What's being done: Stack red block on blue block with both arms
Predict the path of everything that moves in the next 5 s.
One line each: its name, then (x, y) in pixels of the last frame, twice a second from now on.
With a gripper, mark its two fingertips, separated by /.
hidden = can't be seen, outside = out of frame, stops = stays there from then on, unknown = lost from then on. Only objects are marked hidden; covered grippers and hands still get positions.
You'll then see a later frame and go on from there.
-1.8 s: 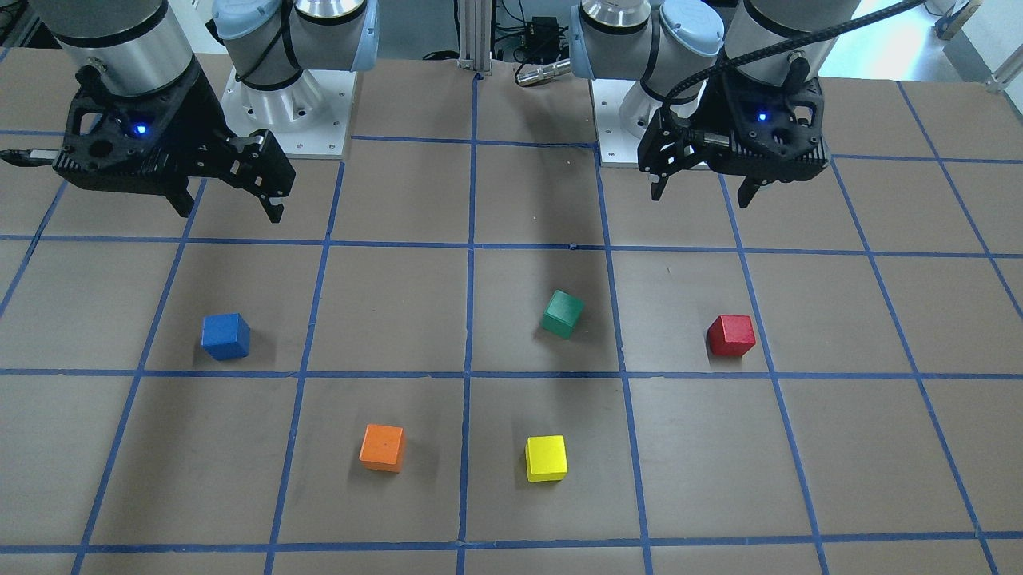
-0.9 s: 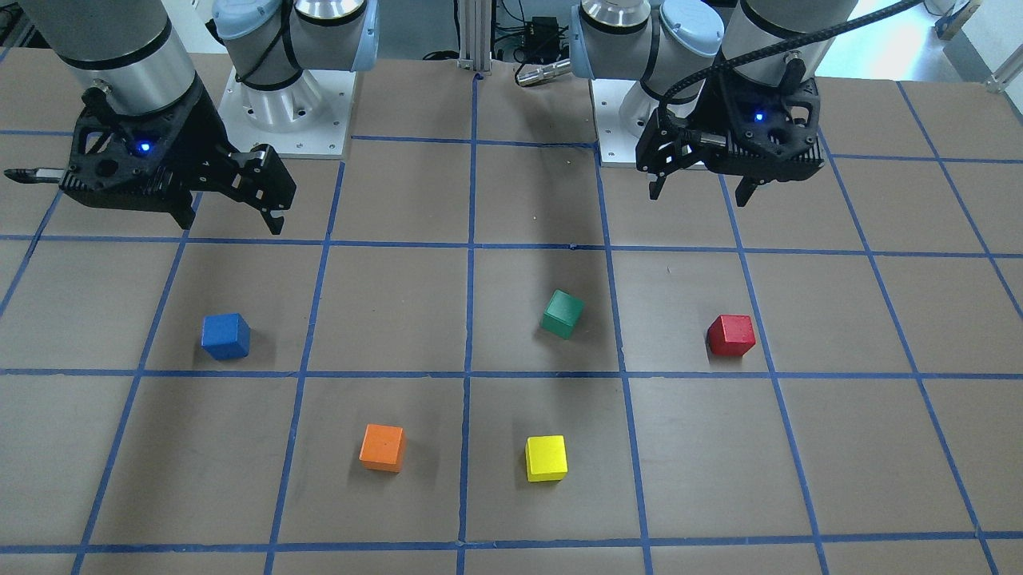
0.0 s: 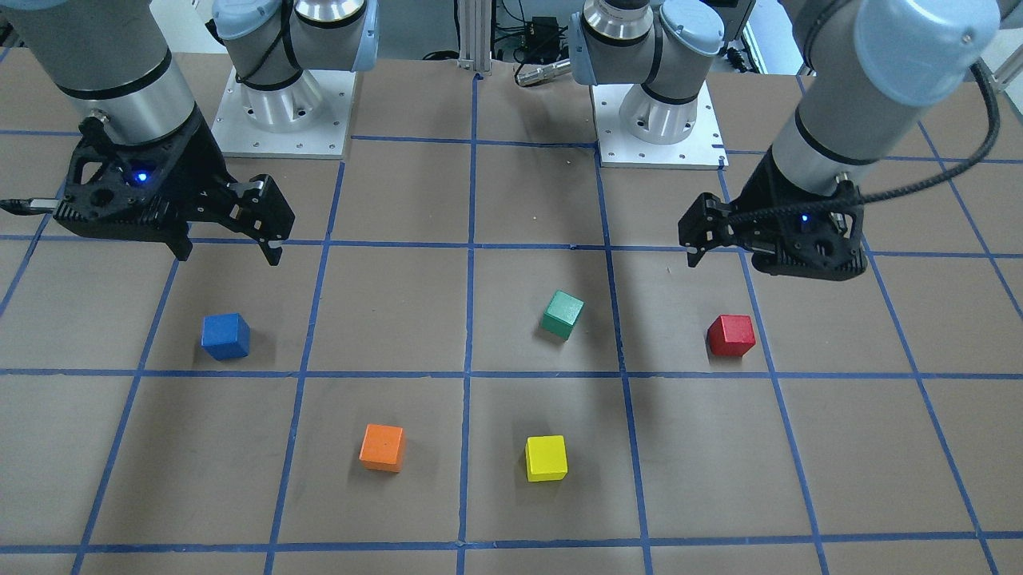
red block: (731, 335) (731, 335) (731, 335) (731, 335) (720, 335) (668, 334) (616, 333) (548, 327) (475, 321) (465, 334) (465, 334)
robot's left gripper: (766, 268)/(692, 261) (793, 315)/(726, 306) (781, 336)/(721, 328) (762, 335)/(707, 327) (763, 337)/(712, 327) (752, 342)/(721, 337) (683, 340)/(648, 336) (545, 323)/(509, 320) (493, 320)/(460, 318) (489, 332)/(448, 329) (518, 338)/(457, 332)
robot's right gripper: (275, 258)/(193, 254) (277, 275)/(195, 271) (275, 276)/(193, 271) (277, 273)/(195, 270) (279, 275)/(198, 272) (278, 268)/(198, 265) (284, 247)/(206, 242) (285, 229)/(207, 224) (284, 215)/(207, 210) (277, 219)/(200, 212) (269, 223)/(193, 215)

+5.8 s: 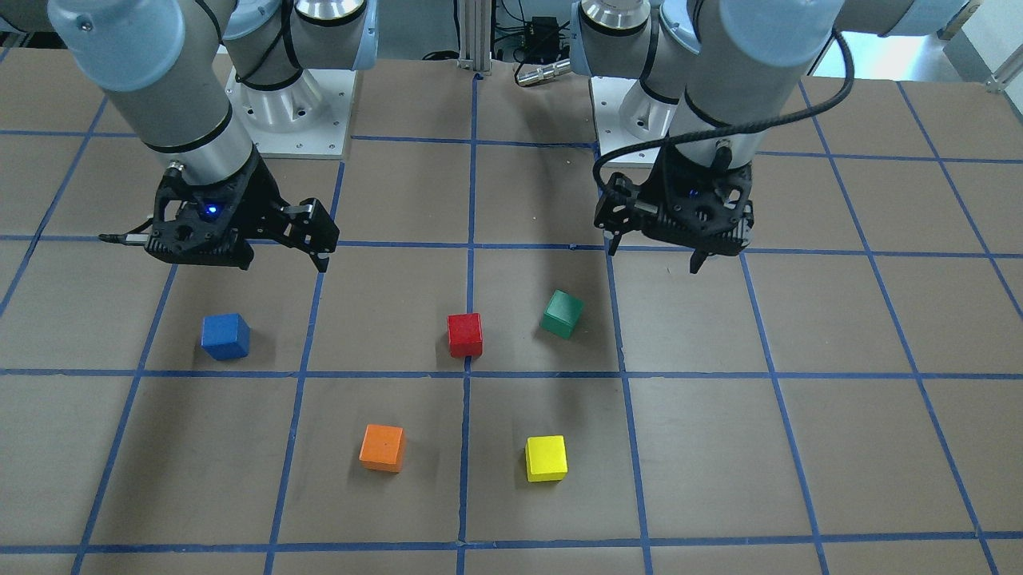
red block: (465, 334) (465, 334) (465, 334) (465, 334) (465, 334) (465, 334) (465, 334) (446, 332) (409, 330) (372, 327) (329, 325)
robot's left gripper: (687, 268)/(613, 252) (727, 237)/(647, 223) stops
robot's right gripper: (324, 265)/(254, 263) (388, 275)/(321, 278) (446, 312)/(384, 314) (471, 330)/(412, 330) (482, 329)/(425, 329) (481, 320)/(426, 320) (483, 321)/(429, 322) (485, 328)/(433, 330) (475, 331)/(443, 334) (436, 327)/(400, 327) (321, 321)/(282, 317)

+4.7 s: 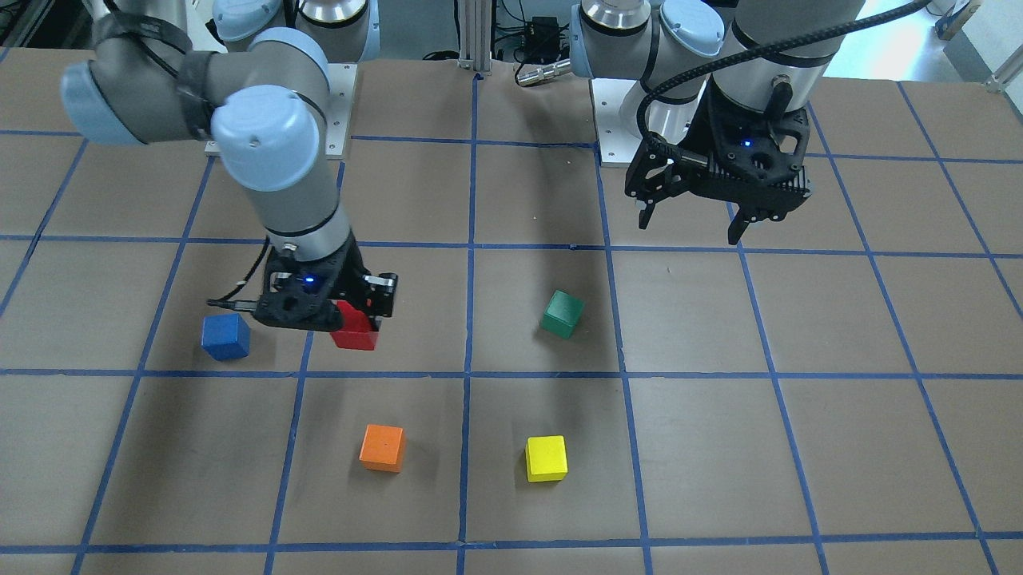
red block: (355, 326) (305, 324) (255, 323) (206, 321) stops
robot's right gripper: (380, 324)/(342, 321) (273, 321)/(234, 318) (219, 316)/(180, 318) (227, 317)/(189, 322) (232, 318)/(195, 324) (228, 318)/(191, 323) (228, 317)/(192, 323) (229, 318)/(192, 323) (235, 315)/(181, 322) (221, 294)/(154, 297) (221, 245)/(142, 242)

